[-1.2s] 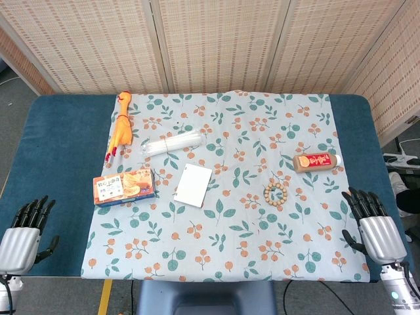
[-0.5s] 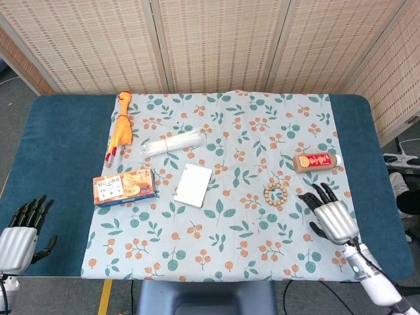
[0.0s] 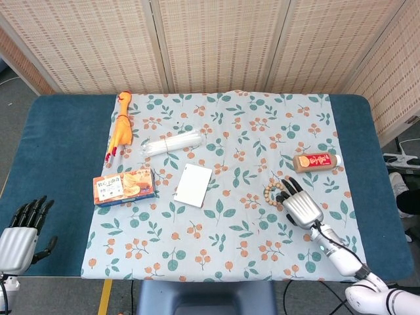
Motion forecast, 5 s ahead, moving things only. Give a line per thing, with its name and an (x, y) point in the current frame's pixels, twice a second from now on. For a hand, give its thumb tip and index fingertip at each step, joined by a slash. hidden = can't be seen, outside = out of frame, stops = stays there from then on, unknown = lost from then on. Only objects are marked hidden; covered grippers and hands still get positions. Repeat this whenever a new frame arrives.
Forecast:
wooden bead bracelet: (276, 194) (276, 194) (277, 200) (268, 202) (257, 201) (252, 201) (250, 201) (244, 207) (240, 207) (238, 206) (241, 204)
right robot hand: (287, 215)/(277, 198) (280, 210)/(273, 196) (277, 210)/(272, 198) (267, 208)/(264, 198) (256, 201)/(250, 199) (258, 195)/(242, 197) (264, 192)/(239, 194) (252, 198)/(239, 208) (246, 202)/(237, 211) (242, 202)/(233, 209) (238, 198)/(227, 205)

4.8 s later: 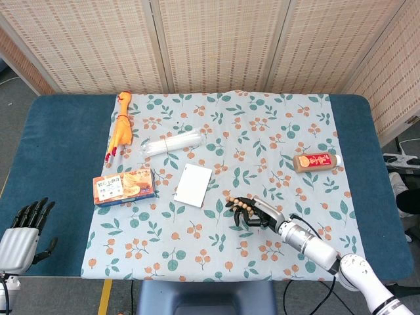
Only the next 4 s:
wooden bead bracelet: (240, 205) (243, 203) (236, 209) (231, 216) (236, 213) (251, 208) (258, 210) (268, 218) (271, 219)
right robot hand: (238, 199)/(226, 205) (240, 197)/(228, 203) (237, 203)/(225, 211) (233, 208)/(221, 218) (236, 206)/(229, 216) (254, 207)/(248, 205) (265, 212)/(259, 203) (278, 225)/(264, 209) (284, 226)/(269, 197)

